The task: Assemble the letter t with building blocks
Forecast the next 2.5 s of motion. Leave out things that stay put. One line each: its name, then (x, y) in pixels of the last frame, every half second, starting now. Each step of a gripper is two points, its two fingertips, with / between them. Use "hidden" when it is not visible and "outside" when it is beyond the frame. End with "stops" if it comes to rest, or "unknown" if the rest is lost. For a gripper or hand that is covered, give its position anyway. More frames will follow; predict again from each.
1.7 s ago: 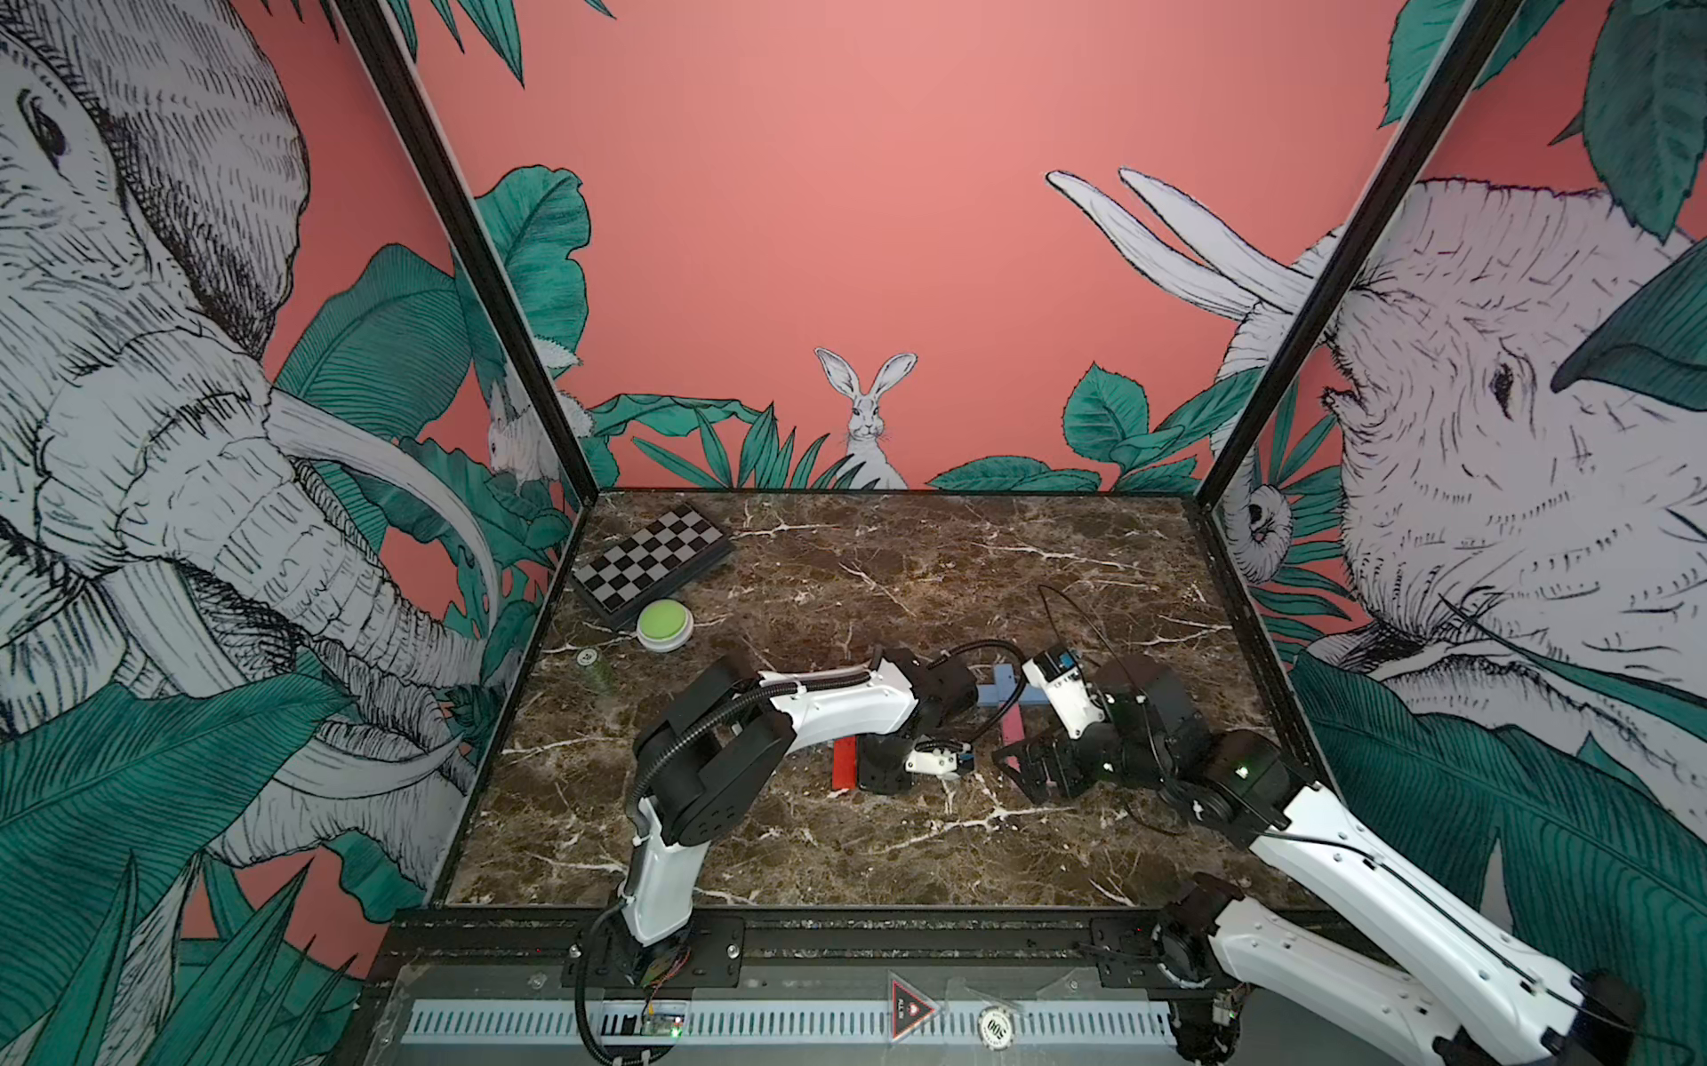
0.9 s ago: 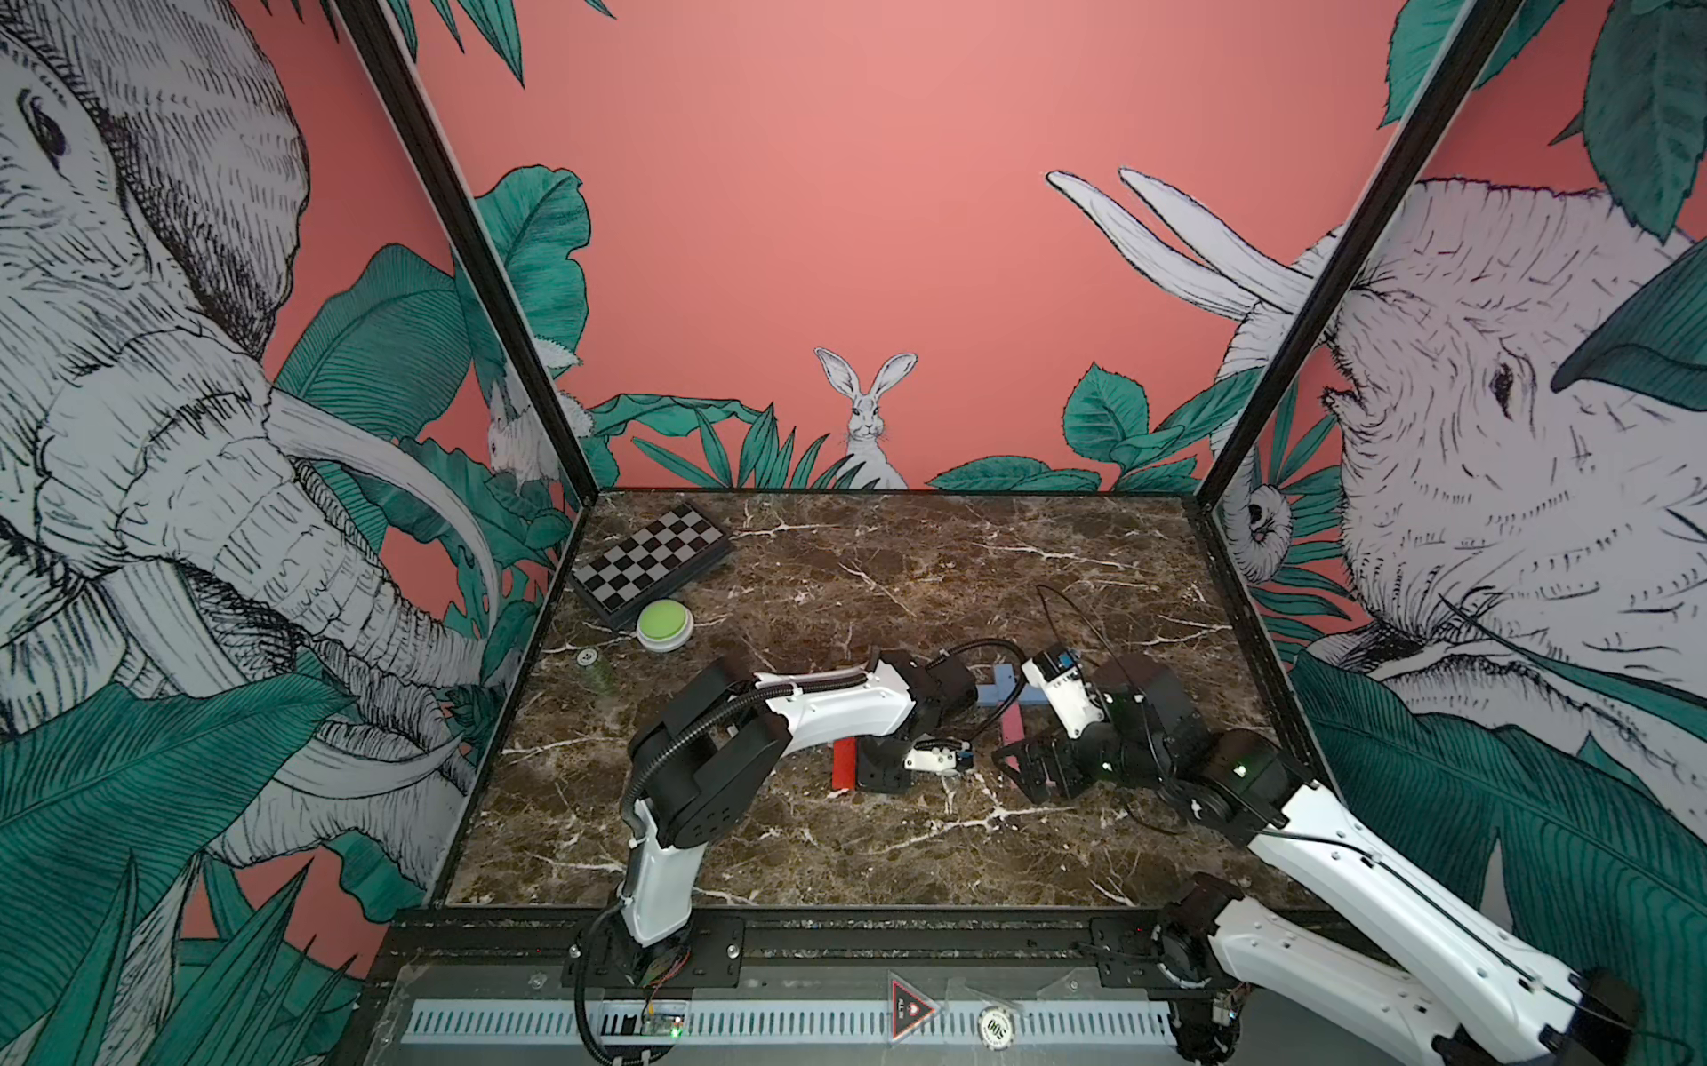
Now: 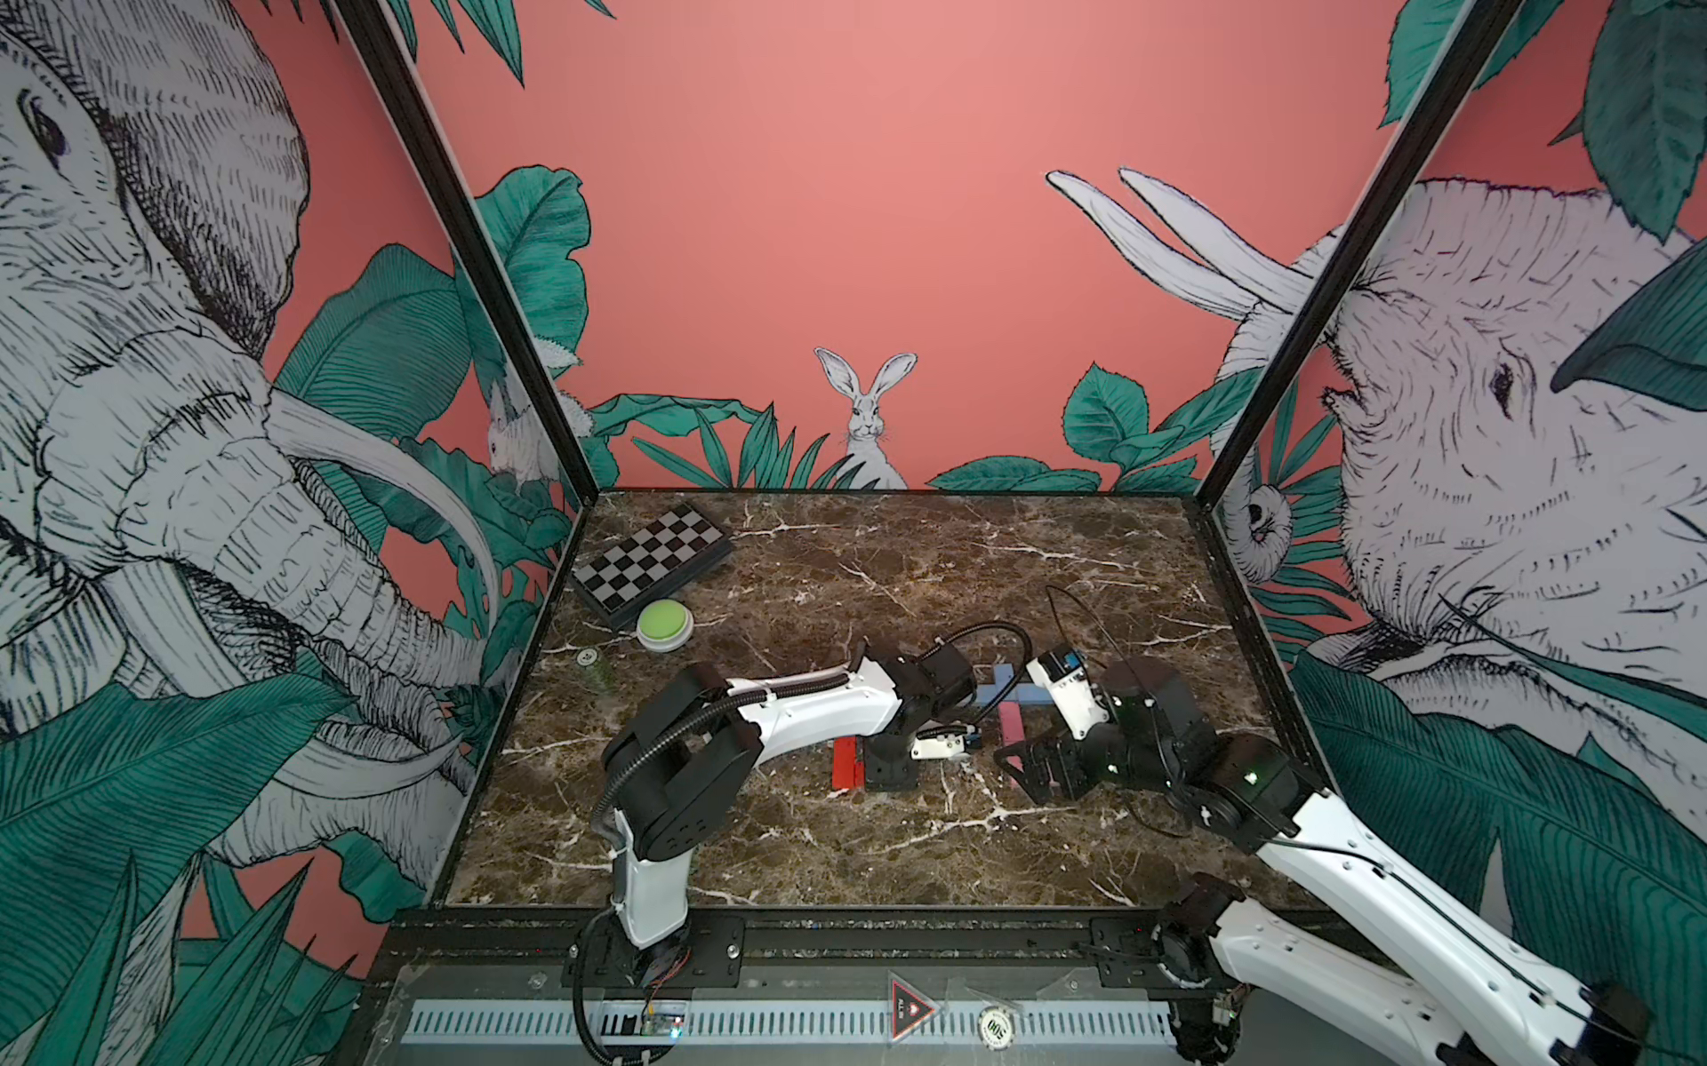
robot's left gripper: (885, 739)/(887, 784) (878, 661)/(899, 714) (726, 588)/(797, 619) (662, 635)/(729, 641) stops
robot's right gripper: (996, 756)/(1045, 724) (1012, 755)/(1056, 717) (1009, 724)/(1066, 697) (1036, 647)/(1103, 627) (1080, 635)/(1146, 629) (1083, 655)/(1148, 648)

